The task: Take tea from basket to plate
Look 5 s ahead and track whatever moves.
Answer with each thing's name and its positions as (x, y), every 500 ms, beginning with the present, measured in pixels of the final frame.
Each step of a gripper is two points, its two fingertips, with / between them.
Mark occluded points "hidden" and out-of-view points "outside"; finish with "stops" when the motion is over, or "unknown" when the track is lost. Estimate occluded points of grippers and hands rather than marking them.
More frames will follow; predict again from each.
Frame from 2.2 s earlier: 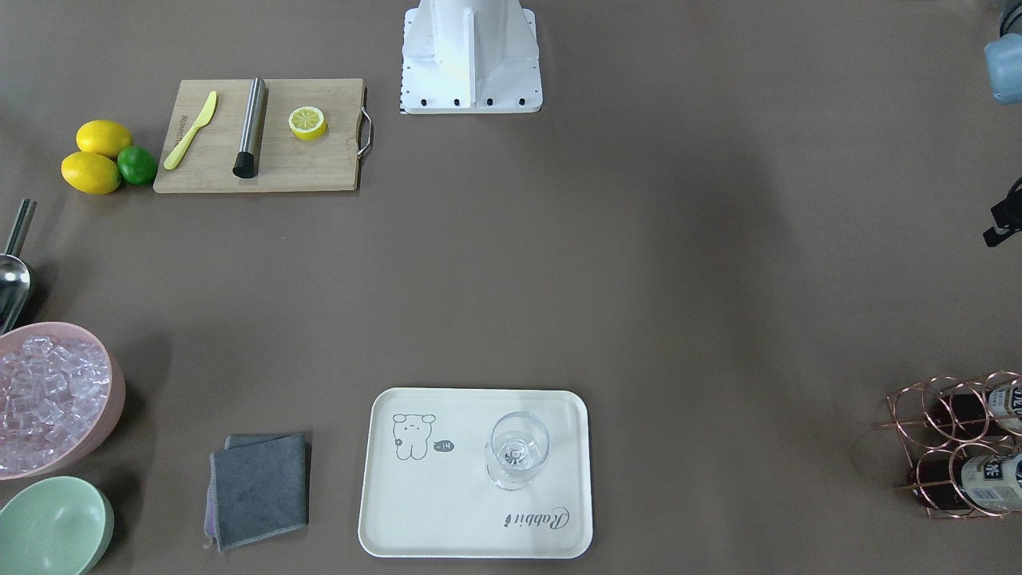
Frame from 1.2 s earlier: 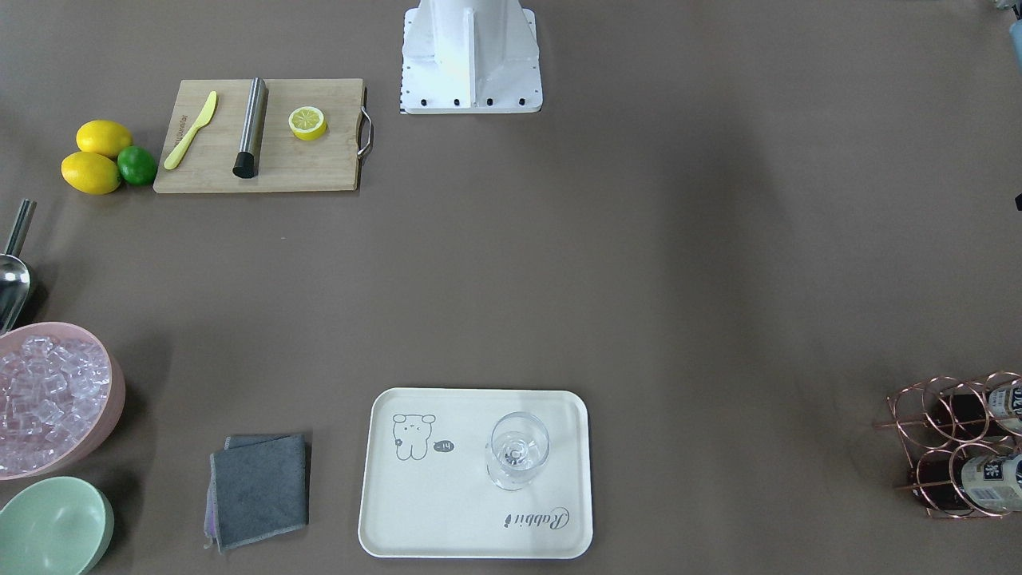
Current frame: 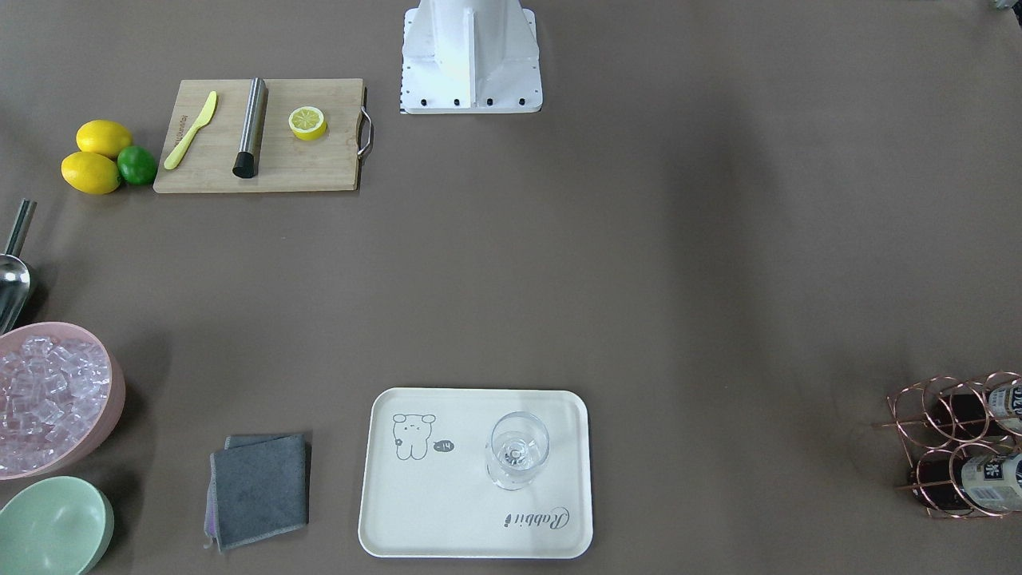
copper wire basket: (968, 446) (968, 446) (968, 446) (968, 446) (968, 446) (968, 446) (968, 446) (968, 447) (969, 449) (935, 415) (855, 332)
tea bottle with white cap 1: (977, 481) (977, 481) (977, 481) (977, 481) (977, 481) (977, 481) (977, 481) (977, 482) (977, 484) (940, 453) (850, 376)
tea bottle with white cap 2: (987, 410) (987, 410) (987, 410) (987, 410) (987, 410) (987, 410) (987, 410) (987, 411) (988, 414) (950, 380) (860, 295)
robot's right gripper: outside outside (21, 272)/outside (174, 263)/(123, 325) (238, 233)/(200, 302) (262, 216)/(228, 283) (284, 207)/(253, 274) (297, 190)/(268, 254) (313, 178)/(287, 241) (307, 169)/(279, 233) (305, 169)/(278, 233)

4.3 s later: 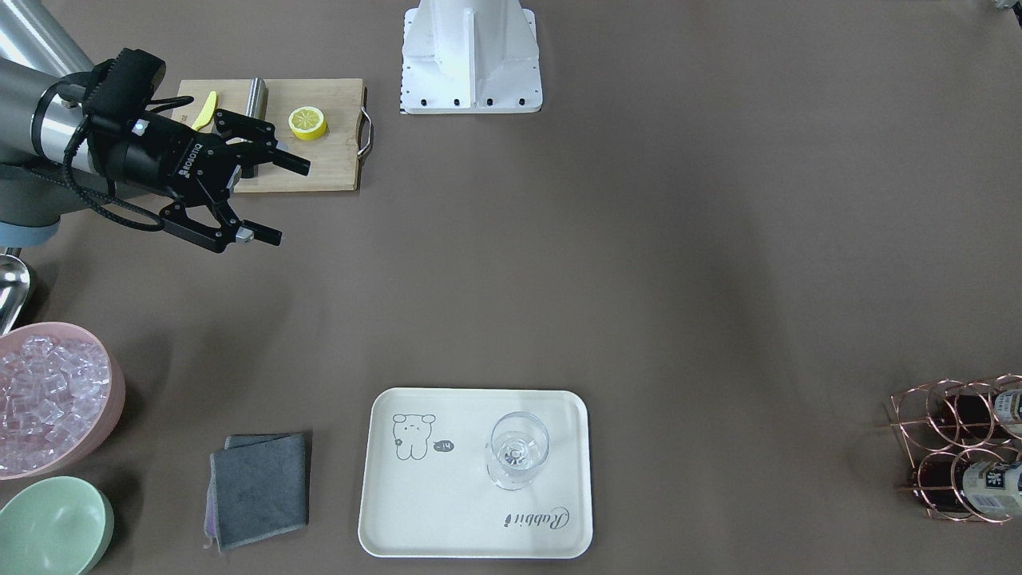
copper wire basket: (969, 450) (889, 367) (809, 284) (711, 224) (568, 238) (511, 225) (455, 212) (439, 208) (446, 208) stops
tea bottle with white cap 1: (977, 486) (888, 409) (798, 332) (690, 274) (530, 276) (465, 262) (399, 248) (379, 240) (386, 235) stops
tea bottle with white cap 2: (988, 415) (898, 331) (808, 247) (704, 186) (566, 199) (506, 190) (447, 182) (431, 179) (441, 180) (449, 180) (449, 180)
tea bottle with white cap 3: hidden hidden hidden (802, 218) (650, 245) (585, 234) (520, 224) (500, 223) (505, 228) stops
robot's left gripper: outside outside outside (810, 118)/(831, 128) (541, 123)/(550, 134) (427, 106)/(431, 117) (413, 114)/(415, 123) (435, 129)/(436, 138) (442, 134)/(443, 143) stops
robot's right gripper: (308, 171)/(281, 235) (306, 168)/(279, 232) (305, 169)/(278, 233) (303, 170)/(275, 234) (246, 165)/(213, 225) (184, 153)/(145, 209) (188, 155)/(148, 211) (265, 171)/(237, 230) (343, 163)/(325, 225) (373, 154)/(358, 215) (392, 156)/(379, 214)

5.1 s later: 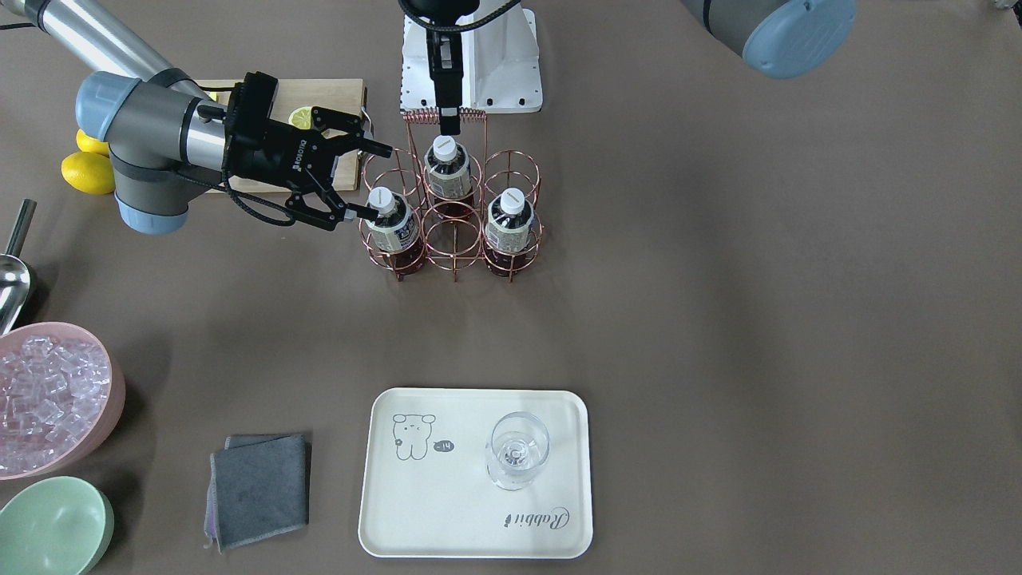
copper wire basket: (452, 208) (451, 208) (451, 209) (450, 212) (466, 224) (601, 274) (763, 344) (945, 452) (962, 480) (978, 507) (981, 511)
tea bottle with white cap 1: (391, 232) (391, 226) (390, 220) (374, 204) (345, 201) (331, 353) (338, 475) (400, 467) (403, 458) (405, 450) (406, 449)
tea bottle with white cap 2: (449, 180) (448, 180) (447, 180) (447, 183) (465, 195) (603, 242) (772, 309) (967, 415) (981, 450) (996, 484) (998, 489)
tea bottle with white cap 3: (509, 232) (509, 232) (509, 233) (510, 237) (529, 252) (674, 309) (841, 384) (1006, 478) hidden hidden hidden
robot's left gripper: (448, 135)/(449, 144) (448, 135)/(449, 144) (449, 135)/(450, 145) (454, 136)/(455, 145) (478, 133)/(480, 142) (621, 177)/(625, 188) (945, 290)/(960, 306) outside outside outside outside
robot's right gripper: (396, 158)/(384, 214) (402, 178)/(398, 200) (391, 157)/(386, 180) (361, 114)/(351, 140) (261, 178)/(236, 210) (249, 405)/(214, 440) (368, 464)/(338, 493) (416, 450)/(391, 474) (421, 437)/(398, 460) (420, 432)/(398, 454) (420, 429)/(396, 453)

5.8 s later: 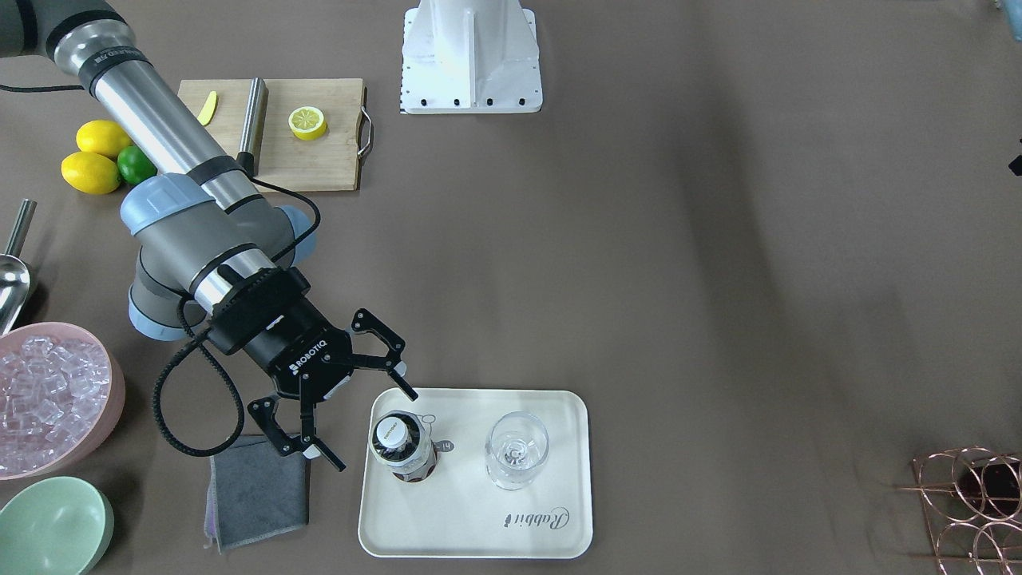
robot's left gripper: outside/(1016, 169) (1018, 154)/(969, 154) outside/(986, 151) outside outside stops
robot's right gripper: (413, 403)/(347, 466) (355, 409)/(284, 480) (239, 393)/(160, 464) (129, 255)/(58, 303) (5, 169)/outside outside outside outside outside outside outside

